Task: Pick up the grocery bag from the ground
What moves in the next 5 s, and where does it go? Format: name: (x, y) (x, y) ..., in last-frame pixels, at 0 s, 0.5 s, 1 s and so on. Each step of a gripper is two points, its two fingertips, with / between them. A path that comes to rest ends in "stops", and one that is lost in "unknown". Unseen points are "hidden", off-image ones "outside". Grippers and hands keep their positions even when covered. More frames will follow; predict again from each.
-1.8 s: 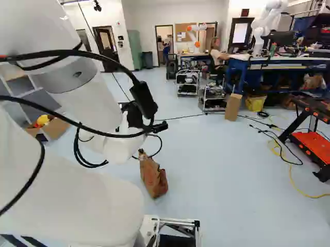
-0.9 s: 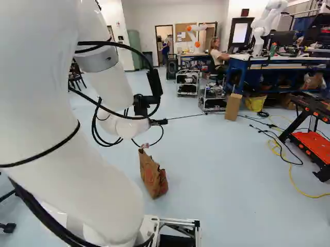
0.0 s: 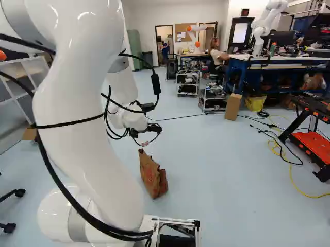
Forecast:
robot's right gripper: (140, 137)/(159, 134) (140, 145)/(158, 141) (139, 151)/(156, 145) (138, 153)/(154, 147) (139, 155)/(156, 150) (141, 157)/(157, 152) (142, 159)/(158, 153) (143, 161)/(158, 156) (144, 163)/(159, 158) (145, 165)/(159, 160) (146, 167)/(160, 162)

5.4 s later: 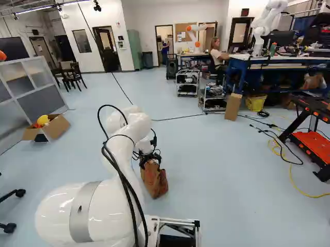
brown paper grocery bag: (154, 178) (154, 178) (155, 178) (155, 176) (154, 174) (154, 172) (153, 169) (153, 166) stops
robot's right gripper: (147, 169)/(160, 164) (149, 171)/(159, 168) (154, 170)/(155, 169) (153, 167)/(154, 167) (153, 164)/(153, 164) (152, 162)/(153, 162) (152, 159)/(152, 159) (151, 156)/(152, 156) (150, 155)/(151, 155) stops

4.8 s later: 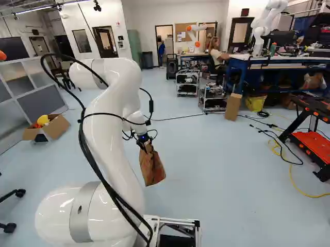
brown paper grocery bag: (152, 165) (151, 165) (151, 166) (151, 166) (150, 166) (150, 165) (149, 160) (149, 153) (149, 142) (151, 135) (153, 131)
robot's right gripper: (150, 154)/(150, 153) (150, 153)/(150, 153) (149, 153)/(150, 152) (149, 152)/(149, 152) (148, 152)/(149, 152) (148, 151)/(149, 151) (148, 148)/(148, 148) (148, 143)/(149, 142) (149, 135)/(150, 135) (151, 128)/(152, 128) (153, 124)/(154, 124)

